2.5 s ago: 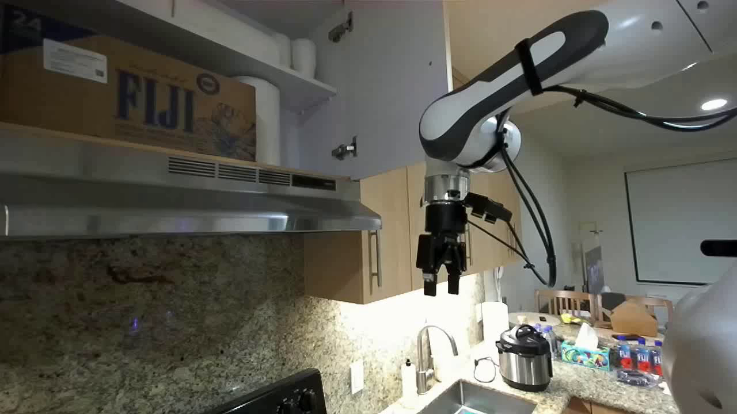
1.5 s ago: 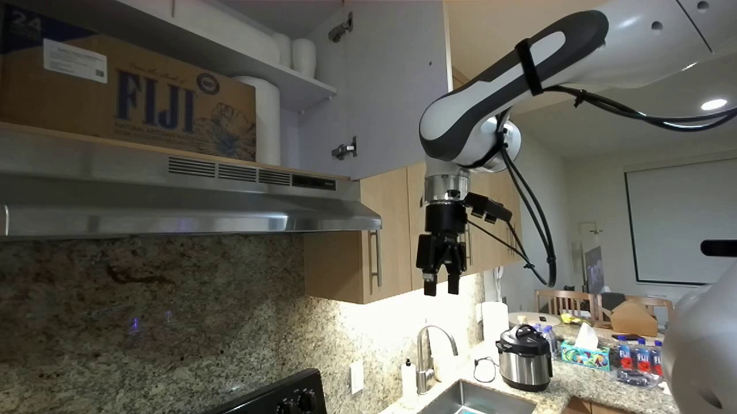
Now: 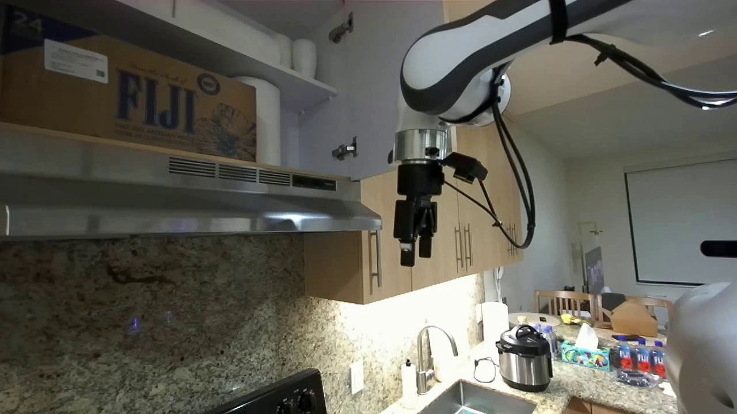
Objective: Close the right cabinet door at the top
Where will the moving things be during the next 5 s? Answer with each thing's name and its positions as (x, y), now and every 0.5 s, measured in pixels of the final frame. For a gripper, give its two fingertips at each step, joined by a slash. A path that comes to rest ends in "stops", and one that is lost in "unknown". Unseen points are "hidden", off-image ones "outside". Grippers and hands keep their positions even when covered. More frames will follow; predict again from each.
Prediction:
gripper: (425, 258)/(408, 266) (420, 215)/(407, 225) (422, 171)/(412, 184) (435, 128)/(425, 139) (466, 98)/(448, 105) (504, 66)/(474, 65) (513, 56)/(481, 49) (507, 74)/(478, 65) (482, 87)/(461, 77) (461, 82)/(445, 70) (455, 83)/(442, 68)

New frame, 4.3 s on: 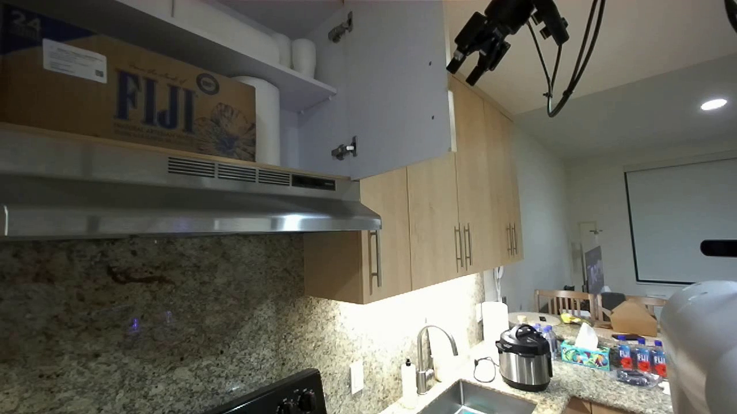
gripper: (468, 84)/(450, 73) (457, 82)/(443, 67) stops

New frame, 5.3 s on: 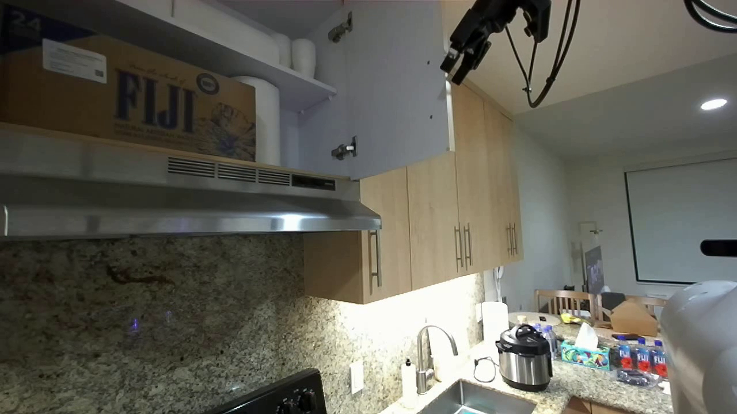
wooden cabinet door with metal handle: (397, 72) (397, 72) (393, 71) (388, 70) (375, 69) (362, 67) (353, 67) (348, 67) stops
gripper: (455, 84)/(444, 72) (455, 85)/(444, 74) (452, 83)/(441, 72) (422, 85)/(410, 74) (397, 74)/(385, 62) (372, 62)/(359, 51) (355, 54)/(341, 42) (359, 6)/outside outside outside outside

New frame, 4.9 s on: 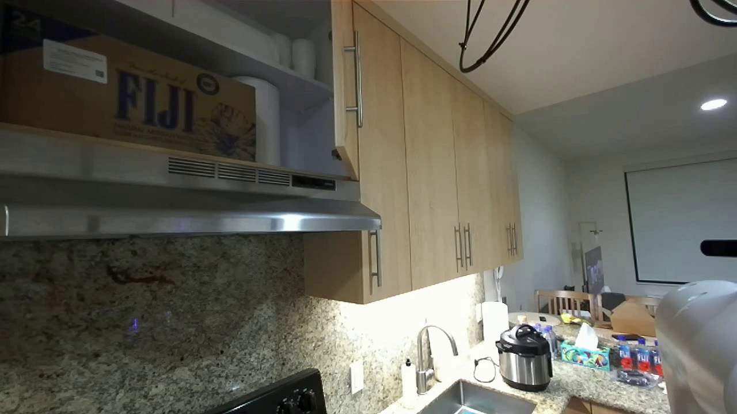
wooden cabinet door with metal handle: (346, 67) (346, 67) (346, 67) (342, 67) (337, 68) (331, 69) (326, 70) (319, 71) (313, 72) (308, 74) (302, 75)
gripper: outside outside (396, 20)/(375, 5) (375, 58)/(353, 43) (367, 76)/(345, 63) (358, 62)/(336, 43) (339, 75)/(316, 56) (321, 86)/(295, 67) (308, 96)/(280, 78) (297, 91)/(268, 70) (331, 75)/(303, 56)

